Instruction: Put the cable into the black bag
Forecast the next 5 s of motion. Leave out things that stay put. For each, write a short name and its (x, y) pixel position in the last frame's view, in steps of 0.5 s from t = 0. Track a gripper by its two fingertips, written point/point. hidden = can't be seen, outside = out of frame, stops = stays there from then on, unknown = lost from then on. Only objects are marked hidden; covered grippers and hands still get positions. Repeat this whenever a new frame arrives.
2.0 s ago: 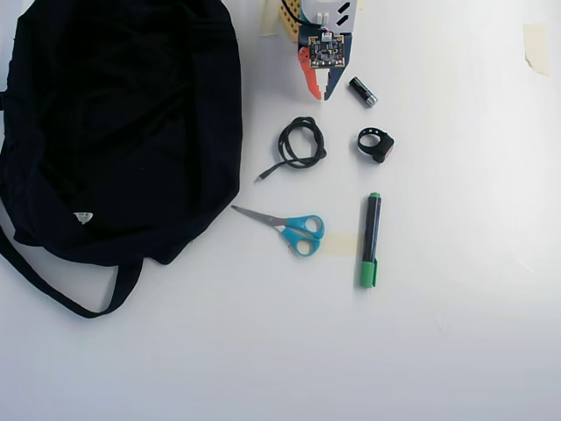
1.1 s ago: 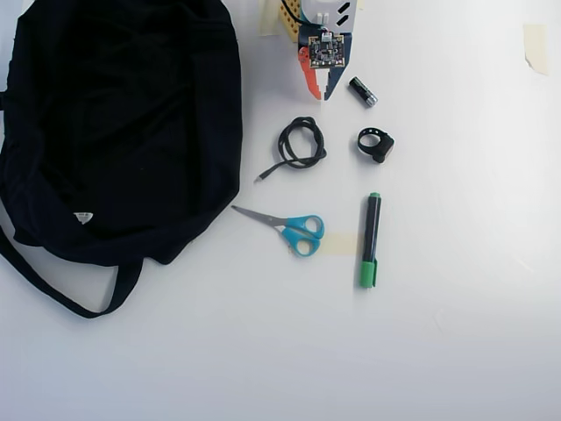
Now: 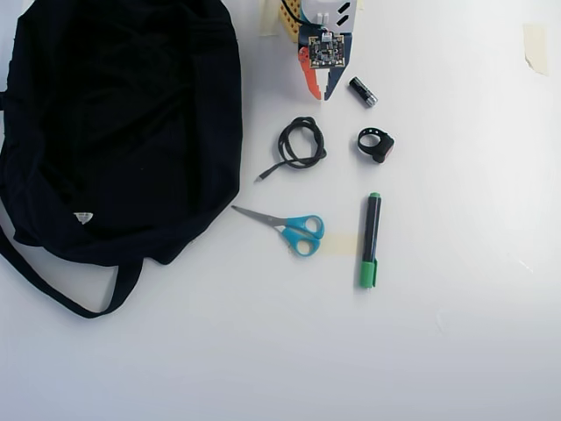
gripper: (328, 98)/(328, 99) (329, 103)/(329, 103) (333, 118)/(333, 118) (339, 136)/(339, 136) (348, 163)/(348, 163) (360, 207)/(360, 207) (365, 254)/(365, 254) (351, 266)/(351, 266) (353, 267)/(353, 267) (343, 255)/(343, 255) (344, 205)/(344, 205)

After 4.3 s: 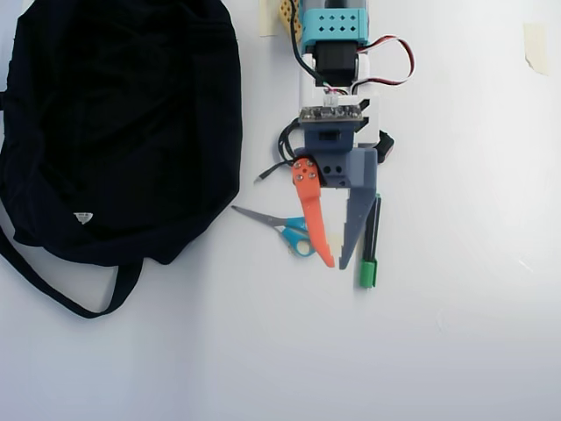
gripper: (347, 266)/(347, 266) (340, 223)/(340, 223) (349, 175)/(349, 175) (345, 145)/(345, 145) (344, 138)/(344, 138) (341, 137)/(341, 137) (315, 137)/(315, 138) (305, 130)/(305, 130) (305, 136)/(305, 136) (312, 136)/(310, 137) (312, 135)/(283, 160)

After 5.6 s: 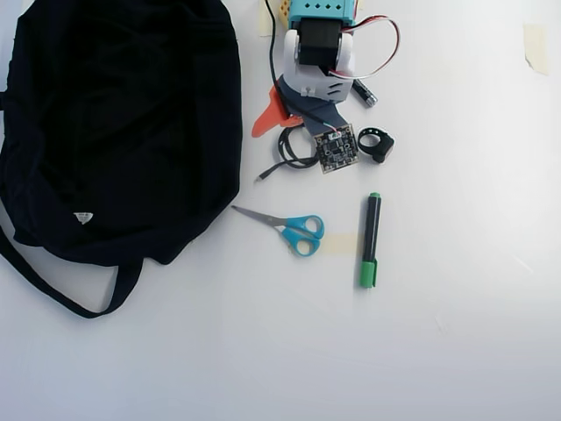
coiled black cable: (298, 146) (298, 146) (298, 146) (298, 146) (298, 145) (298, 145) (299, 145) (299, 145) (300, 145) (302, 145) (310, 143)
gripper: (316, 135)/(287, 162) (316, 142)/(288, 169) (317, 146)/(289, 172) (316, 150)/(290, 176) (316, 157)/(290, 182) (316, 156)/(290, 181) (316, 152)/(290, 177) (316, 151)/(291, 176) (315, 155)/(298, 173) (315, 158)/(304, 169) (315, 158)/(309, 165)

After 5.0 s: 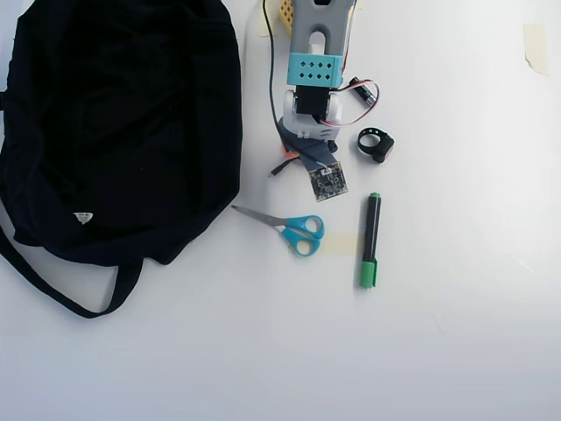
coiled black cable: (310, 143) (314, 142) (319, 142) (324, 142) (329, 143) (333, 143) (337, 139) (347, 136) (356, 133) (358, 112) (329, 89)
gripper: (315, 158)/(309, 165) (315, 158)/(310, 163) (316, 158)/(315, 158) (319, 161)/(318, 162) (323, 164)/(323, 164) (327, 167)/(326, 168) (329, 160)/(329, 160) (334, 164)/(334, 164) (344, 154)/(343, 154) (349, 140)/(349, 140) (315, 124)/(315, 124)

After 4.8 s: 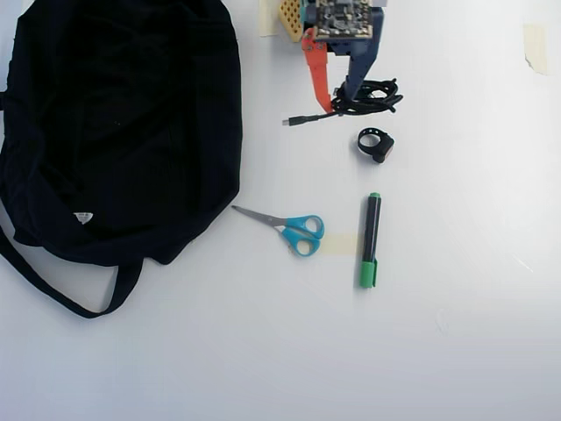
coiled black cable: (359, 100) (284, 74) (194, 61) (105, 67) (106, 72) (98, 74) (93, 75) stops
gripper: (341, 129)/(341, 129) (266, 105)/(265, 105) (164, 63)/(164, 63) (92, 80)/(92, 80) (94, 86)/(78, 72) (94, 86)/(77, 71) (219, 144)/(218, 144) (354, 100)/(354, 100) (350, 111)/(350, 111) (352, 103)/(352, 103) (352, 103)/(352, 103)

